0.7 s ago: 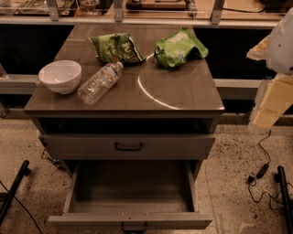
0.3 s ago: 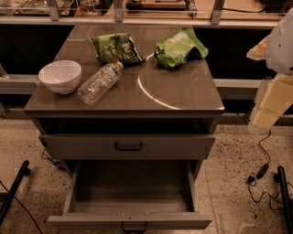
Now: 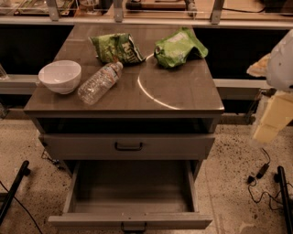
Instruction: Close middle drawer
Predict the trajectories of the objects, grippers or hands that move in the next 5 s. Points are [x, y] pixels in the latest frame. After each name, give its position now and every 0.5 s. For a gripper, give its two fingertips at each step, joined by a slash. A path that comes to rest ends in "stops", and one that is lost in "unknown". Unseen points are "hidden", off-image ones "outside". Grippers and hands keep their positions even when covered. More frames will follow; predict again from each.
robot gripper: [255, 144]/[248, 72] [239, 182]/[234, 111] [211, 214]/[211, 149] [188, 232]/[191, 175] [184, 232]/[188, 179] [180, 232]/[184, 194] [179, 227]/[180, 212] [178, 229]/[180, 218] [177, 228]/[179, 220] [176, 228]/[178, 221] [172, 228]/[174, 222]

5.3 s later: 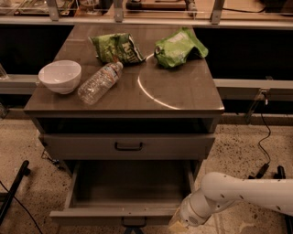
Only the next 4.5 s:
gray drawer with black handle: [132, 192] [132, 187] [132, 183] [133, 177] [133, 172] [133, 172] [133, 172] [133, 171] stops
robot gripper: [169, 229]/[171, 223] [167, 222]/[168, 217] [164, 215]/[165, 209] [160, 206]/[162, 201] [156, 198]/[158, 193] [160, 194]/[162, 190] [165, 191]/[166, 188] [166, 187]/[167, 184] [160, 182]/[162, 179] [163, 185]/[164, 182]

